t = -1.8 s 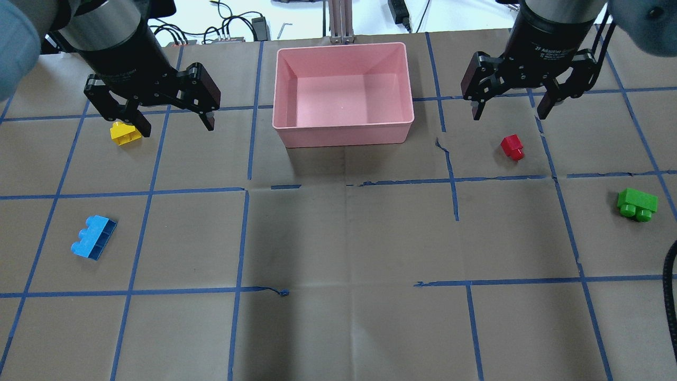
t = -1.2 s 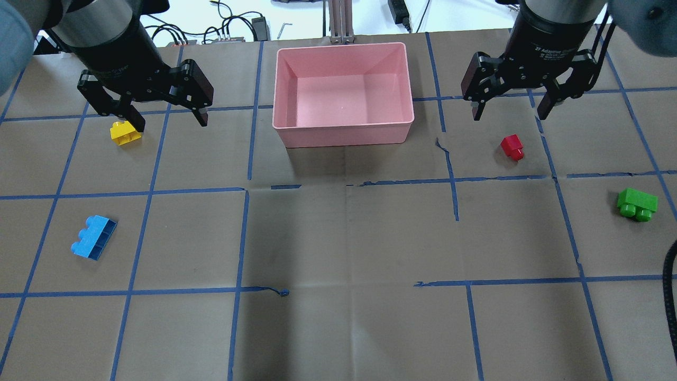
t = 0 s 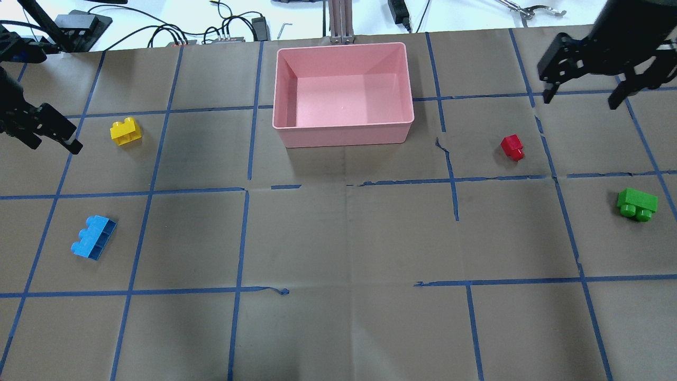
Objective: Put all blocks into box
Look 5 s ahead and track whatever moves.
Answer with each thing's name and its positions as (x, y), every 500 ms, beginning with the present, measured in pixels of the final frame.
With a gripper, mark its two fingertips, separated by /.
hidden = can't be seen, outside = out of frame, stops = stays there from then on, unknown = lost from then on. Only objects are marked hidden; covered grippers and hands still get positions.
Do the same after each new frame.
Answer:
blue block: (94, 237) (94, 237) (94, 237) (94, 237) (94, 237) (94, 237) (93, 238) (87, 213) (161, 160) (236, 107) (278, 99)
green block: (637, 204) (637, 204) (637, 204) (637, 204) (637, 204) (637, 204) (637, 204) (637, 204) (648, 188) (659, 173) (628, 139)
robot's left gripper: (40, 150)/(77, 155) (60, 187)/(92, 192) (80, 199)/(110, 208) (84, 202)/(112, 213) (77, 216)/(104, 229) (82, 226)/(109, 238) (87, 227)/(109, 237) (86, 204)/(104, 213) (147, 124)/(161, 137) (248, 79)/(257, 97) (305, 84)/(312, 104)
robot's right gripper: (560, 100)/(620, 106) (645, 97)/outside (660, 122)/outside (627, 162)/(673, 176) (627, 181)/(671, 195) (626, 190)/(670, 205) (623, 194)/(666, 209) (617, 201)/(657, 215) (622, 201)/(652, 212) (641, 172)/(674, 182) (637, 116)/(673, 121)

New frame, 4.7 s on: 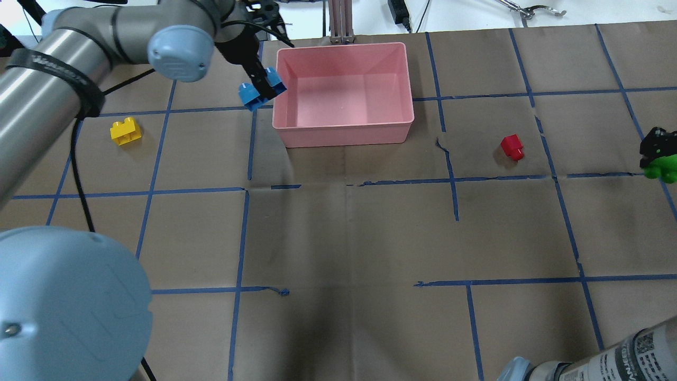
blue block: (261, 89) (286, 103) (311, 118) (319, 123) stops
green block: (663, 167) (611, 125) (558, 84) (516, 72) (395, 72) (359, 91) (361, 103) (363, 111) stops
yellow block: (126, 131) (126, 131) (126, 131) (126, 131) (126, 131) (126, 131) (127, 133) (128, 134) (145, 121) (211, 101) (281, 97)
robot's left gripper: (276, 77)/(284, 96) (306, 83)/(314, 105) (267, 66)/(281, 96) (157, 76)/(176, 99) (118, 92)/(137, 114) (114, 109)/(132, 131) (122, 123)/(138, 144) (126, 128)/(136, 142) (136, 115)/(148, 128) (214, 91)/(231, 104) (272, 90)/(294, 97)
robot's right gripper: (646, 155)/outside (618, 100)/(654, 104) (539, 78)/(575, 77) (470, 77)/(504, 78) (379, 79)/(408, 80) (345, 96)/(372, 96) (342, 88)/(379, 87) (395, 63)/(437, 64) (472, 62)/(519, 59) (509, 95)/(552, 90) (502, 132)/(537, 120)

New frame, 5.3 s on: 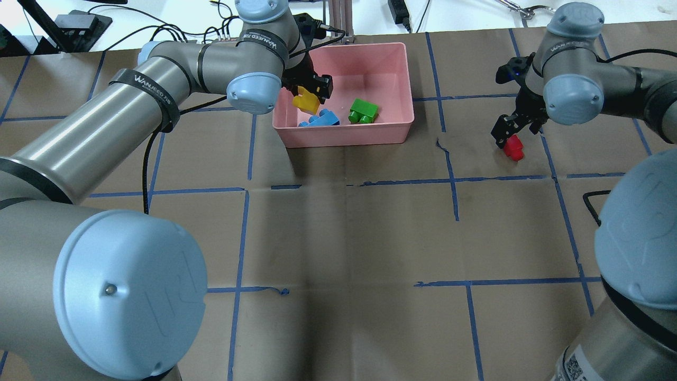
red block: (513, 147) (513, 147) (514, 148) (518, 132) (510, 92) (451, 64) (387, 83) (368, 90) (381, 82) (390, 80) (395, 84)
robot's left gripper: (296, 92)/(319, 97) (283, 88)/(318, 95) (238, 95)/(278, 99) (183, 118)/(231, 121) (160, 117)/(213, 120) (153, 114)/(208, 113) (153, 118)/(209, 117) stops
robot's right gripper: (500, 145)/(531, 132) (498, 155)/(528, 143) (500, 152)/(527, 143) (508, 142)/(521, 139) (506, 94)/(520, 93) (440, 67)/(455, 69) (365, 89)/(379, 92) (358, 94)/(371, 95) (352, 83)/(387, 87) (366, 75)/(404, 80) (363, 84)/(401, 86)

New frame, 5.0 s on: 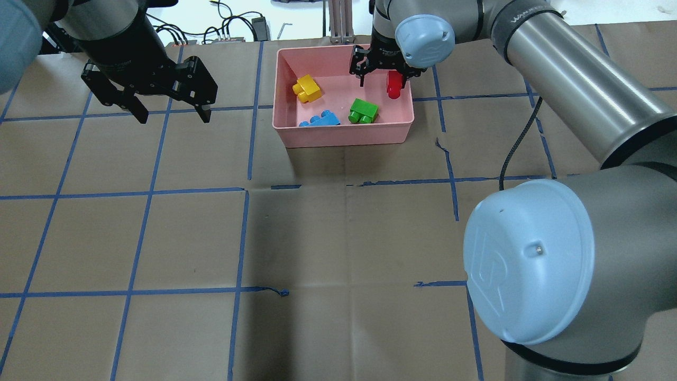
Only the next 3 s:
red block: (395, 84) (395, 93) (395, 103) (396, 109) stops
robot's right gripper: (363, 84)/(401, 86) (361, 90)/(396, 87) (360, 88)/(393, 91) (359, 86)/(395, 90) (389, 82)/(429, 86) (442, 97)/(491, 98) (466, 116)/(523, 118)

